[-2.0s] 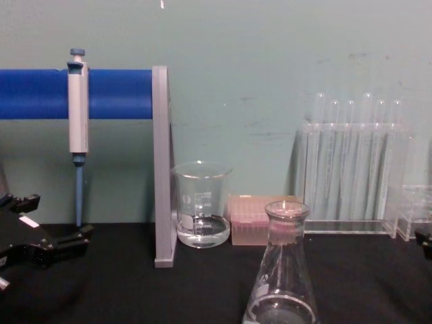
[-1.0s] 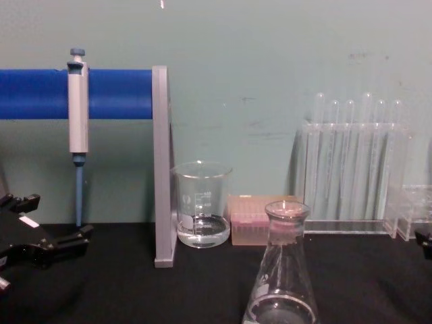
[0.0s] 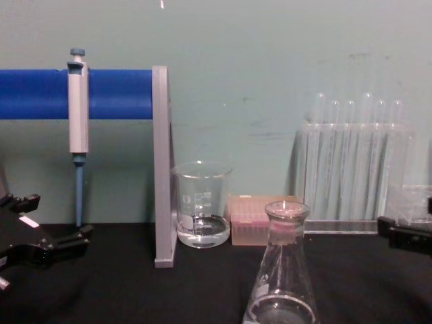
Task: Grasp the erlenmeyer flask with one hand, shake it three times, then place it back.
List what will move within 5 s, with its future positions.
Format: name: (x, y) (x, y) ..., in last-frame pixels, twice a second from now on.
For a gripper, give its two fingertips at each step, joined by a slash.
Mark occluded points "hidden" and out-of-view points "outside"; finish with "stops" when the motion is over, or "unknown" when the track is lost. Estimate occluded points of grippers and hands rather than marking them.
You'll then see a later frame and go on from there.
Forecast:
glass erlenmeyer flask: (283, 280) (283, 280) (283, 280) (283, 280) (283, 280) (283, 280) (283, 280) (283, 280) (283, 280) (280, 281) (279, 272)
robot's right gripper: (382, 223)/(431, 202) (330, 237)/(377, 218) (284, 246)/(331, 225) (262, 244)/(308, 222) (250, 240)/(296, 219) (244, 237)/(290, 216) (243, 241)/(288, 219) (242, 242)/(288, 220) (248, 239)/(281, 222) (255, 235)/(276, 225) (256, 222)/(277, 213)

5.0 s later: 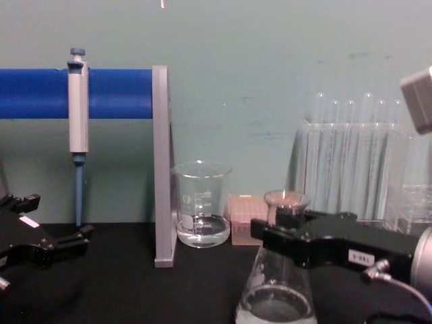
glass erlenmeyer flask: (279, 272) (287, 228) (302, 192) (306, 194) (301, 202) (284, 210) (257, 216) (231, 219) (243, 217) (285, 208) (319, 201)
robot's right gripper: (256, 222)/(277, 213) (266, 168)/(288, 162) (280, 136)/(304, 129) (283, 138)/(306, 131) (283, 146)/(307, 139) (263, 153)/(287, 145) (231, 157)/(254, 149) (201, 159)/(225, 151) (217, 157)/(241, 149) (263, 149)/(286, 142) (306, 144)/(330, 138)

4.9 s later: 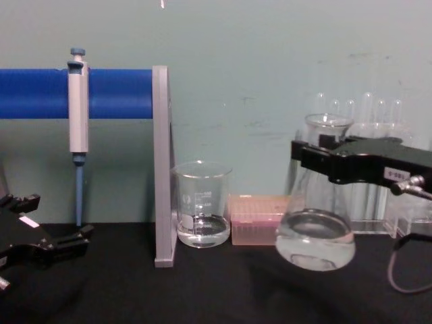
glass erlenmeyer flask: (319, 200) (318, 201) (317, 202) (288, 209) (262, 214) (271, 211) (281, 207) (312, 202) (351, 198) (375, 198) (359, 200)
robot's right gripper: (298, 145)/(321, 139) (327, 145)/(351, 140) (312, 146)/(335, 140) (262, 151)/(285, 144) (222, 161)/(246, 153) (212, 163)/(235, 155) (243, 153)/(266, 146) (289, 146)/(313, 139) (331, 144)/(354, 138) (356, 144)/(380, 139) (356, 145)/(381, 139)

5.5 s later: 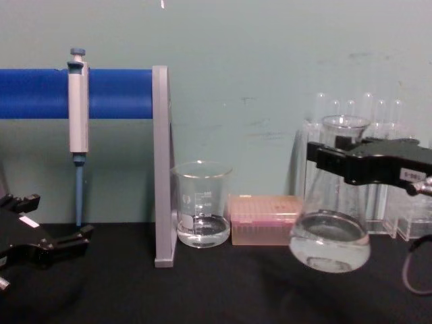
glass erlenmeyer flask: (334, 202) (299, 205) (295, 208) (292, 223) (293, 243) (294, 263) (295, 272) (296, 277) stops
robot's right gripper: (312, 147)/(336, 141) (277, 149)/(300, 143) (273, 151)/(296, 145) (270, 166)/(292, 159) (270, 194)/(292, 187) (269, 212)/(291, 203) (271, 223)/(292, 214) (272, 229)/(294, 220) (273, 229)/(294, 220) (262, 233)/(303, 216) (259, 234)/(307, 215)

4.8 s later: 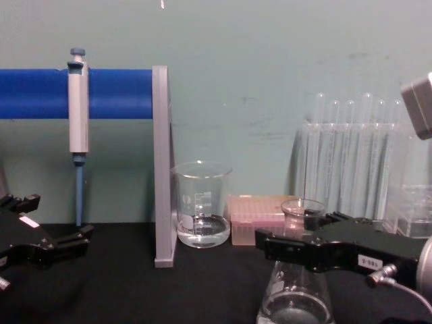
robot's right gripper: (259, 234)/(307, 215) (265, 234)/(313, 215) (297, 243)/(345, 221) (367, 221)/(419, 204) (376, 224)/(429, 208) (361, 241)/(412, 226) (358, 248)/(409, 232) stops

